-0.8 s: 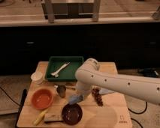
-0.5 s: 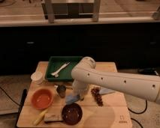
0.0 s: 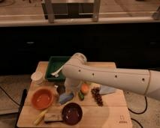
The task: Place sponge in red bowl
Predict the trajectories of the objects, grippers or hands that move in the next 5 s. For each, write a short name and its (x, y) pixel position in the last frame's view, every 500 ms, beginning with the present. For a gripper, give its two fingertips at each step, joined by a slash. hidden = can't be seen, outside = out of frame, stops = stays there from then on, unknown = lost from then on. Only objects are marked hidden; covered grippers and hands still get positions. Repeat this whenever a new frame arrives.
blue sponge: (66, 98) (63, 98) (61, 97) (58, 97) (55, 97) (52, 97) (49, 97) (46, 96) (44, 96) (42, 96) (42, 96)
robot's right gripper: (73, 97)/(72, 96) (66, 95)/(65, 95) (60, 94)/(58, 94) (58, 94)/(57, 93) (56, 94)/(55, 94) (54, 94)/(53, 94) (51, 94)/(50, 94) (49, 95)/(47, 95) (48, 94)/(46, 94) (47, 93)/(46, 93) (47, 92)/(46, 92)

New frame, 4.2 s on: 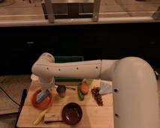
robot's right gripper: (47, 94)/(46, 94) (47, 93)/(46, 93) (47, 92)/(45, 91) (46, 92)/(45, 92) (46, 92)/(45, 92) (46, 92)/(45, 92) (46, 92)/(45, 92) (45, 93)/(44, 93) (45, 93)/(44, 93) (45, 94)/(43, 94) (44, 95)/(43, 95)

